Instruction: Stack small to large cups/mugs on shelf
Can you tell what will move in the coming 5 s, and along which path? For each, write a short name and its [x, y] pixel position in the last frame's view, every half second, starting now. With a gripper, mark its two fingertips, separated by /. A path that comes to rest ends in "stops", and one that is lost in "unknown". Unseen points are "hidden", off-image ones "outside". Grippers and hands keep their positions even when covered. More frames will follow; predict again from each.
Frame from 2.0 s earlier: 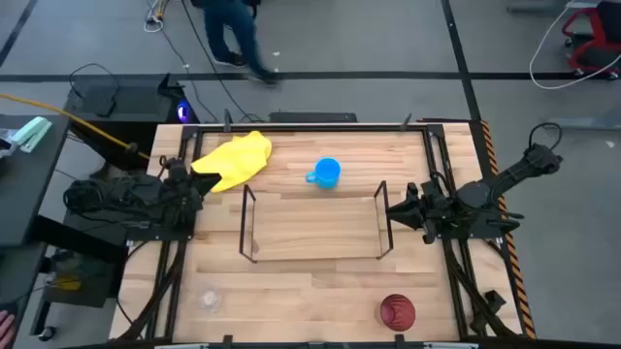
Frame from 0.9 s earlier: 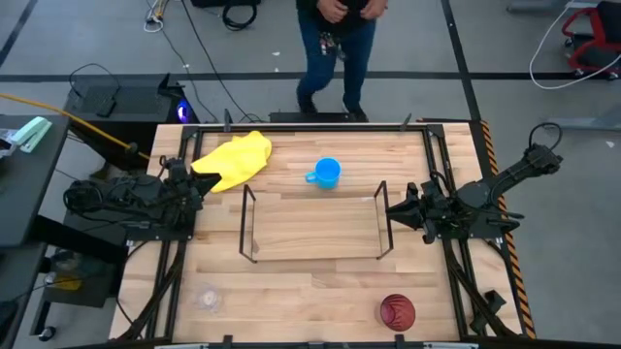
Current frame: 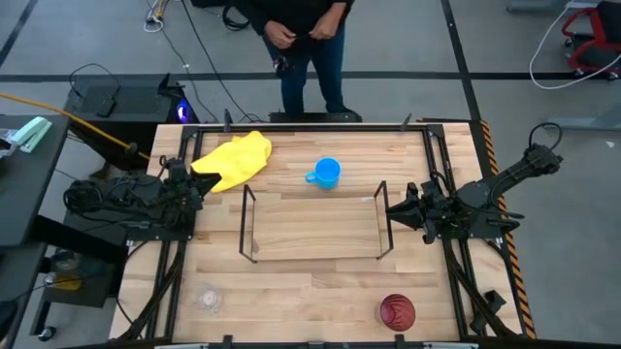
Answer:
robot's left gripper: [220, 175]/[222, 177] [220, 171]/[221, 173] [217, 164]/[218, 166] [215, 161]/[215, 163] [215, 161]/[215, 163] [215, 162]/[216, 164] [216, 163]/[216, 164] [219, 168]/[220, 170] stops
robot's right gripper: [386, 215]/[385, 210] [386, 215]/[385, 210] [386, 214]/[385, 210] [397, 200]/[394, 197] [427, 140]/[424, 137] [419, 121]/[423, 120] [366, 142]/[370, 141] [340, 160]/[346, 158] [336, 165]/[341, 162] stops

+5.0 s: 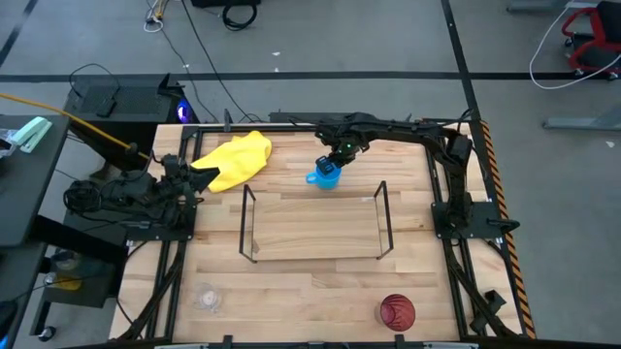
blue mug: [326, 174] [327, 170] [338, 166] [343, 198] [337, 240] [327, 272] [325, 296] [320, 293] stops
robot's left gripper: [219, 169]/[220, 171] [219, 169]/[220, 171] [220, 169]/[220, 171] [219, 169]/[220, 170] [219, 169]/[220, 170] [219, 169]/[220, 170] [219, 169]/[220, 170] [219, 169]/[220, 170] [220, 170]/[220, 171] [216, 169]/[216, 171] [221, 201]/[222, 202]
robot's right gripper: [337, 165]/[338, 165] [338, 160]/[338, 160] [355, 151]/[355, 151] [356, 183]/[356, 183] [341, 240]/[341, 240] [326, 262]/[326, 262] [322, 280]/[322, 280] [317, 277]/[317, 277] [317, 276]/[316, 274] [315, 274]/[313, 264] [329, 224]/[330, 214]

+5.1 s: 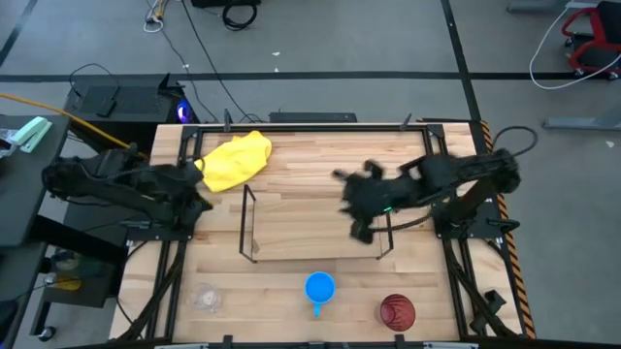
clear plastic cup: [207, 299] [207, 299] [207, 299] [207, 299] [207, 299] [207, 299] [207, 301] [213, 295] [245, 255] [272, 225] [281, 227]
robot's left gripper: [212, 208]/[213, 209] [181, 242]/[181, 243] [182, 270]/[184, 272] [192, 284]/[196, 288] [193, 289]/[198, 294] [195, 287]/[200, 293] [198, 289]/[198, 289] [197, 288]/[197, 288] [233, 230]/[233, 230] [272, 206]/[272, 206] [282, 213]/[282, 213]
robot's right gripper: [341, 211]/[343, 201] [376, 198]/[380, 188] [378, 210]/[383, 201] [379, 215]/[385, 207] [380, 215]/[385, 207] [380, 215]/[385, 207] [378, 215]/[383, 207] [378, 214]/[383, 206] [376, 211]/[381, 202] stops

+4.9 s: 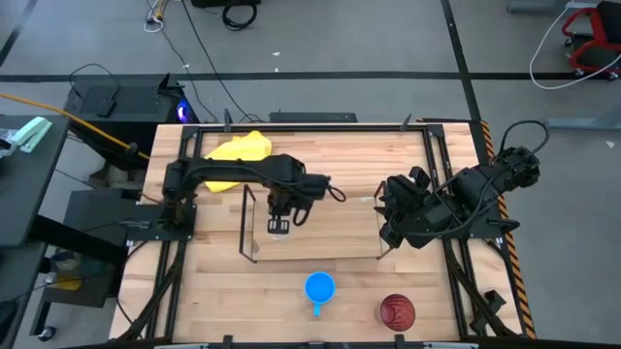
robot's left gripper: [280, 212]/[280, 212] [286, 213]/[286, 213] [285, 212]/[285, 214] [281, 209]/[281, 213] [264, 200]/[265, 205] [249, 221]/[251, 225] [232, 257]/[233, 261] [219, 291]/[221, 294] [219, 303]/[220, 305] stops
robot's right gripper: [376, 208]/[380, 199] [376, 208]/[380, 199] [376, 208]/[380, 199] [375, 208]/[380, 199] [364, 220]/[367, 211] [342, 254]/[343, 245] [328, 272]/[329, 263] [323, 278]/[323, 269] [322, 278]/[323, 269] [321, 276]/[322, 268] [321, 273]/[321, 270]

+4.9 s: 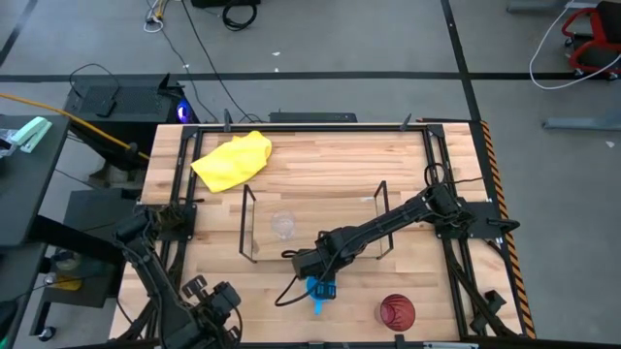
blue mug: [321, 288] [325, 285] [325, 252] [321, 230] stops
robot's left gripper: [222, 305]/[222, 305] [222, 302]/[222, 303] [225, 299]/[226, 300] [225, 299]/[226, 300] [226, 298]/[227, 300] [227, 299]/[227, 299] [227, 299]/[227, 299] [226, 298]/[227, 299] [228, 296]/[229, 298] [238, 289]/[238, 289] [255, 287]/[255, 287]
robot's right gripper: [321, 274]/[322, 269] [327, 274]/[327, 274] [327, 233]/[327, 233] [320, 209]/[320, 209] [322, 213]/[322, 213] [317, 212]/[317, 211] [318, 214]/[318, 212] [317, 216]/[317, 210] [324, 208]/[325, 202] [359, 218]/[361, 211] [415, 282]/[418, 276]

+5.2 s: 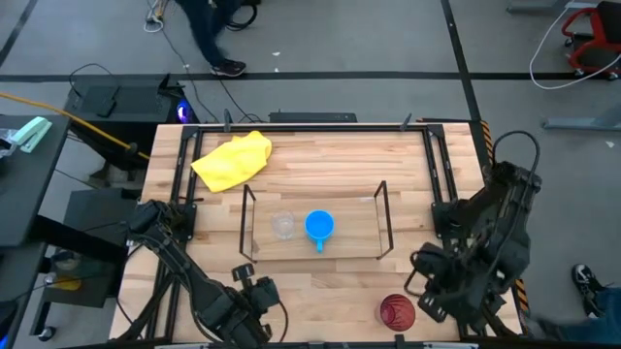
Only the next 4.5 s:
red translucent cup: [396, 312] [396, 312] [396, 312] [397, 311] [398, 308] [391, 291] [374, 250] [364, 217] [368, 214] [365, 219]
robot's left gripper: [267, 298]/[267, 298] [278, 297]/[279, 298] [277, 302]/[277, 303] [281, 313]/[281, 314] stops
robot's right gripper: [427, 292]/[431, 286] [417, 297]/[420, 289] [406, 305]/[410, 294] [401, 300]/[405, 290] [403, 294]/[403, 293] [397, 288]/[397, 288] [379, 233]/[379, 233] [368, 197]/[368, 197] [374, 202]/[374, 202] [365, 208]/[365, 208]

